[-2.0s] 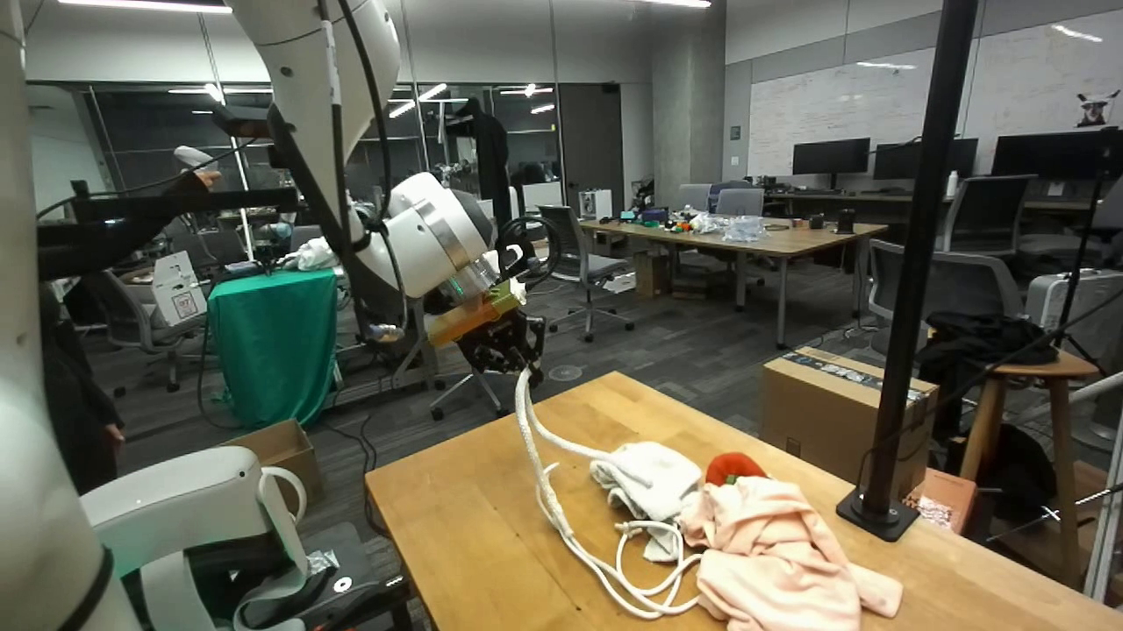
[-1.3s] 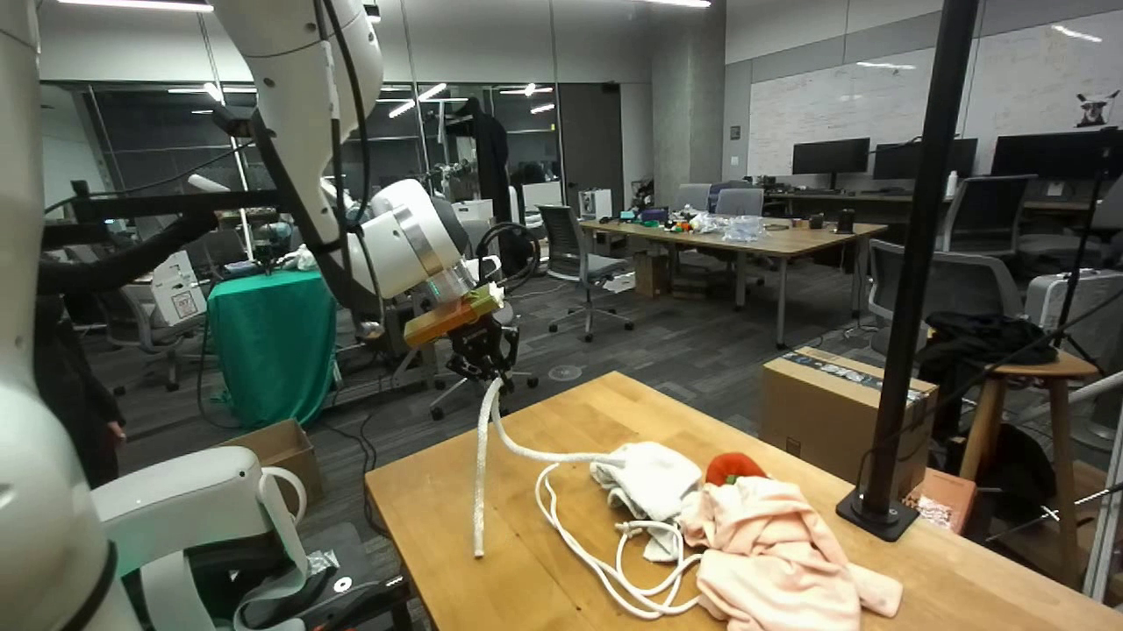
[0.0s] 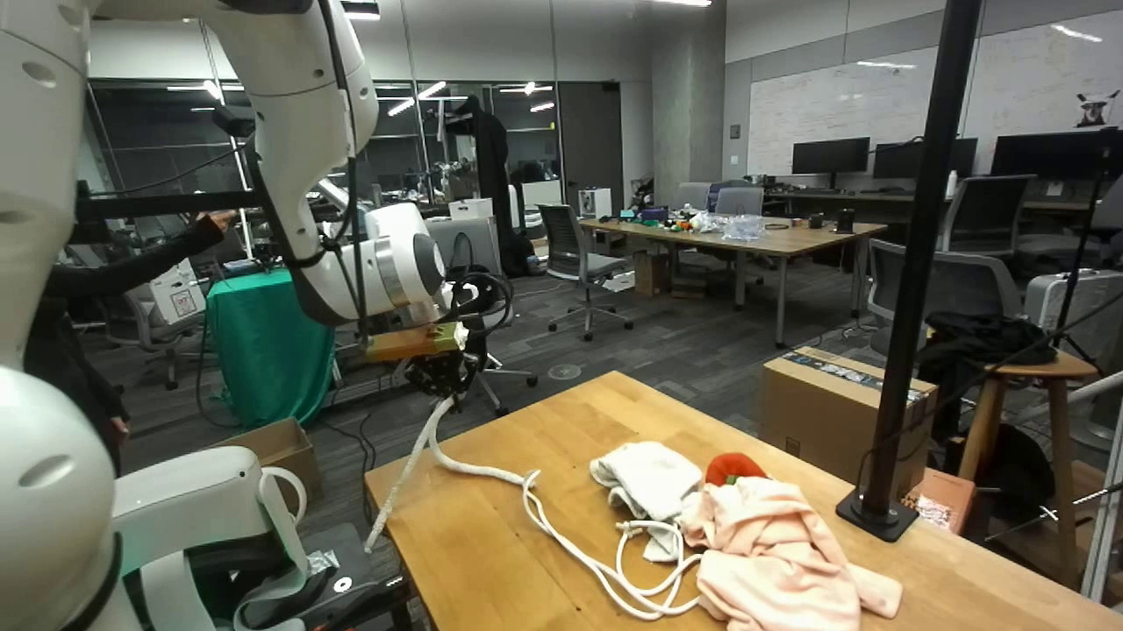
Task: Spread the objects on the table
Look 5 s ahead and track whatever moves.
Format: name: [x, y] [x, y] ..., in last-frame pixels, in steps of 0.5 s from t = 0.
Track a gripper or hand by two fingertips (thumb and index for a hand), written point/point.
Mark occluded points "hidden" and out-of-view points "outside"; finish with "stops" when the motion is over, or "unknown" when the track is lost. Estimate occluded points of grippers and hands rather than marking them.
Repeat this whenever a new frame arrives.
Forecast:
thick white rope: [435, 461] [455, 479] [462, 482] stops
hand on the right: [221, 214]/[237, 214] [224, 227]/[242, 225] [222, 214]/[241, 214] [202, 217]/[223, 218] [180, 223]/[202, 224] [187, 238]/[209, 239] [205, 256]/[226, 257] [221, 274]/[242, 274] [217, 279]/[237, 280] [224, 268]/[242, 271] [234, 252]/[252, 256]
gripper: [461, 408]/[456, 409] [499, 428]/[494, 429] [512, 436]/[490, 438] [534, 415]/[489, 424] [588, 410]/[540, 429] [631, 423]/[580, 439] [638, 441]/[586, 453] [641, 466]/[589, 472] [658, 472]/[614, 477] [652, 483]/[636, 485] [644, 483]/[637, 484]

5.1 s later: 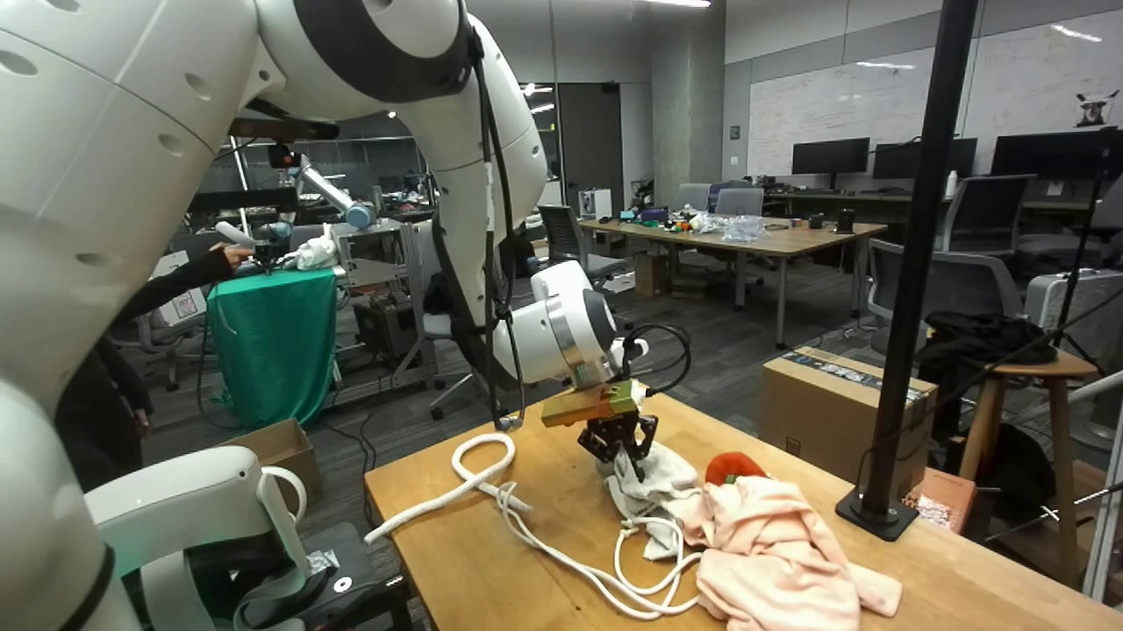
white cloth: [654, 489] [641, 468] [619, 430] [597, 399] [585, 388] [594, 388] [602, 390] stops
hand on the right: [237, 247]/[254, 252] [278, 226]/[294, 231] [311, 219]/[325, 225] [333, 216]/[346, 221] outside outside outside outside outside outside outside
hand on the left: [149, 421]/[144, 433] [192, 416]/[187, 426] [225, 398]/[219, 409] [248, 384]/[242, 394] [249, 380]/[244, 391] [250, 380]/[245, 391] [251, 380]/[246, 391] [252, 381]/[245, 391] [241, 387]/[236, 396] [208, 409]/[201, 419] [196, 411]/[189, 423]
gripper: [641, 478]/[633, 479] [625, 430]/[618, 432] [613, 378]/[607, 380] [596, 362]/[591, 365] [580, 349]/[575, 351] [592, 350]/[587, 352] [612, 351]/[596, 357] [618, 347]/[584, 360] [636, 349]/[599, 363] [690, 365]/[648, 377] [728, 408]/[678, 412]

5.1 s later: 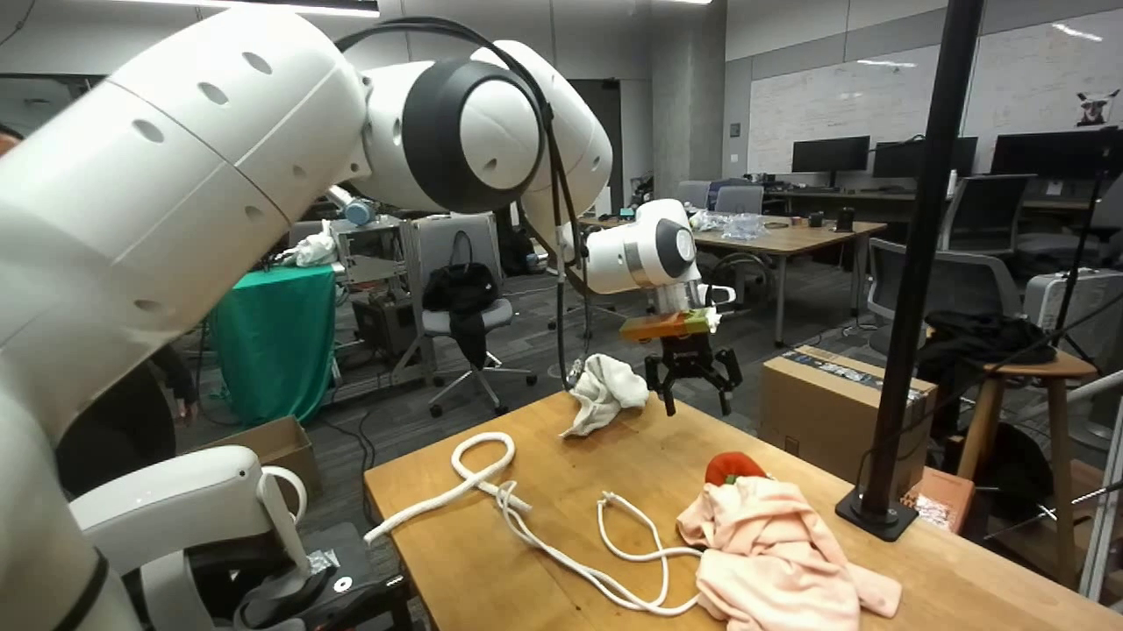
pink cloth: [779, 559] [779, 559] [779, 559] [779, 559] [779, 559] [779, 559] [779, 559] [790, 567] [823, 577] [840, 580] [837, 578]
red plush vegetable with green leaves: [737, 491] [737, 491] [737, 491] [737, 491] [737, 491] hidden hidden hidden [751, 521] stops
hand on the right: outside outside outside [116, 270]/[141, 274] [119, 286]/[148, 288] [119, 308]/[146, 308] [122, 326]/[146, 328] outside outside outside outside
hand on the left: [193, 412]/[186, 424] [184, 416]/[178, 427] [172, 421]/[167, 433] [165, 424]/[160, 435] [162, 422]/[157, 435] [160, 422]/[154, 435] [160, 422]/[154, 435] [164, 424]/[157, 437] [170, 428]/[165, 440] stops
gripper: [727, 414]/[676, 415] [704, 434]/[652, 432] [714, 494]/[657, 485] [759, 525]/[693, 518] [769, 523]/[702, 516] [780, 542]/[712, 526] [781, 561]/[714, 537] [811, 593]/[739, 565] [859, 628]/[779, 593] outside/[815, 625] outside/[807, 609]

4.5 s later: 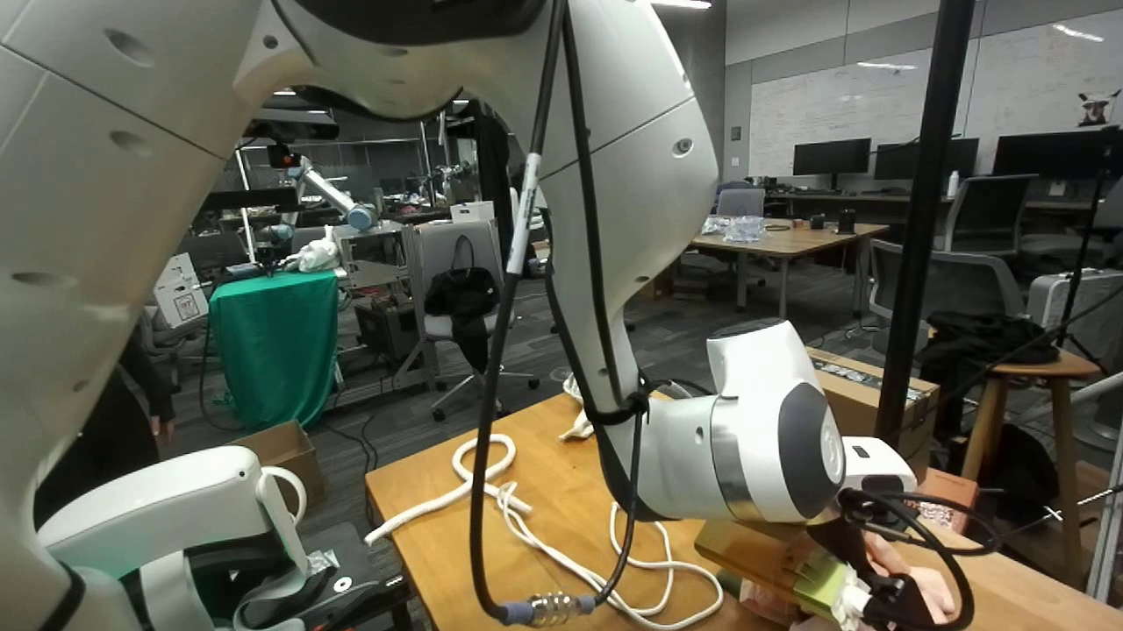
hand on the right: outside outside outside [179, 237]/[212, 244] [207, 242]/[236, 248] [232, 260]/[260, 264] [230, 277]/[260, 282] [227, 292]/[258, 299] [221, 300]/[249, 307] [214, 308]/[239, 315] [216, 303]/[239, 310]
hand on the left: [174, 431]/[167, 443] [172, 431]/[167, 443] [176, 425]/[171, 437] [180, 418]/[175, 430] [189, 414]/[183, 427] [193, 410]/[186, 423] stops
gripper: outside/[813, 623] outside/[809, 613] [821, 543]/[745, 529] [733, 470]/[671, 473] [696, 433]/[639, 444] [704, 421]/[650, 433] [731, 429]/[677, 442] [757, 447]/[700, 461] [779, 464]/[721, 477] [791, 482]/[733, 493] [777, 497]/[751, 500]

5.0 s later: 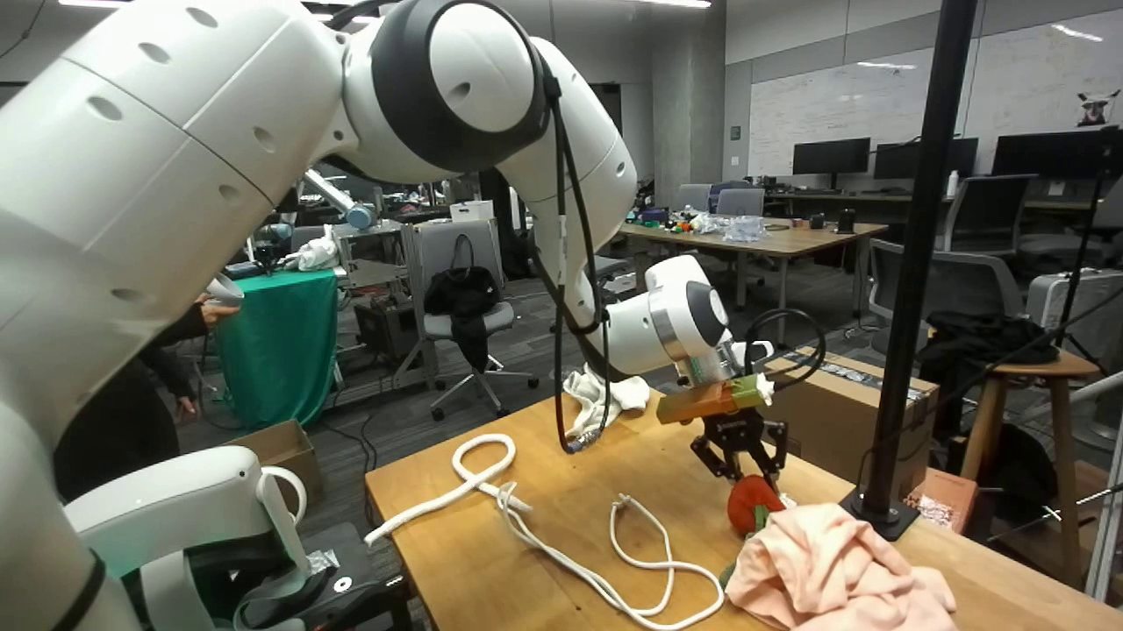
pink cloth: [833, 575] [832, 573] [803, 560] [793, 555] [825, 568] [861, 581] stops
red plush vegetable with green leaves: [760, 528] [755, 523] [724, 504] [726, 489] [770, 504] [803, 517] [782, 487] [752, 471] [716, 471] [694, 469] [691, 475]
hand on the right: [216, 303]/[239, 310] [222, 290]/[245, 297] [231, 279]/[254, 281] outside outside outside outside [206, 269]/[229, 270] [233, 268]/[254, 268] stops
gripper: [777, 497]/[751, 500] [756, 494]/[749, 495] [726, 477]/[720, 477] [719, 451]/[713, 451] [796, 474]/[789, 475] [826, 493]/[819, 493] [798, 435]/[792, 434] [774, 427]/[768, 426] [721, 420]/[716, 419] [700, 424]/[695, 423] [703, 435]/[686, 431]

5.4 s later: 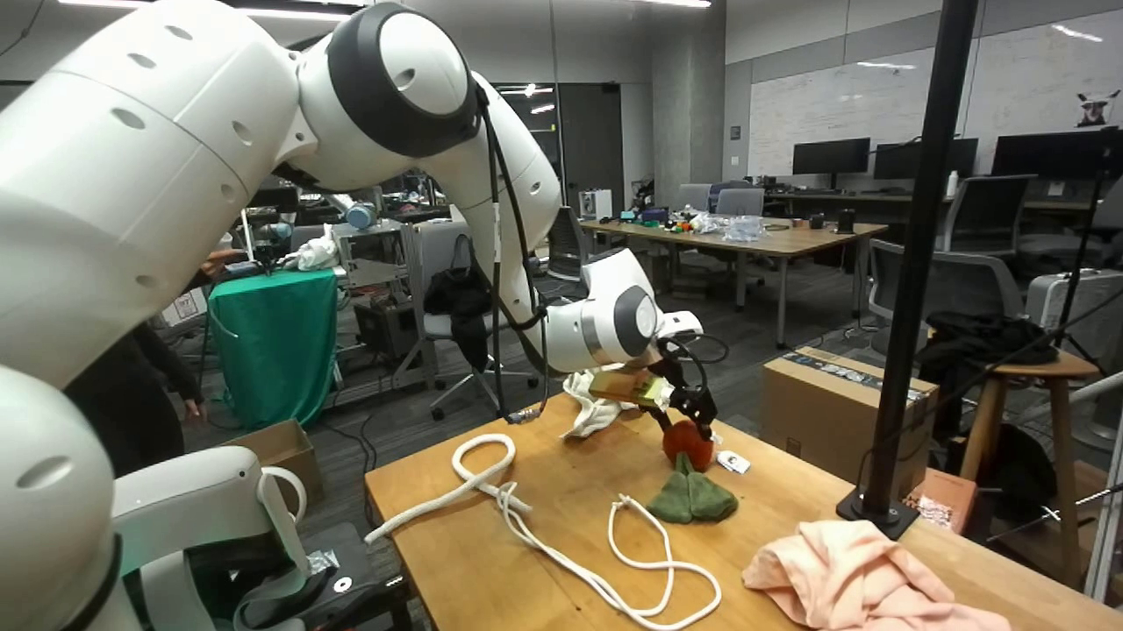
hand on the right: [223, 251]/[246, 252] [190, 242]/[218, 247] [170, 258]/[198, 262] [151, 274]/[179, 278] [137, 286]/[164, 290] [128, 296]/[152, 300] outside outside outside outside outside
gripper: [706, 436]/[670, 429] [696, 429]/[651, 425] [679, 456]/[631, 450] [676, 506]/[625, 490] [671, 537]/[619, 514] [661, 567]/[609, 538] [656, 594]/[604, 558] [658, 624]/[605, 580] outside/[619, 609] outside outside/[649, 625]

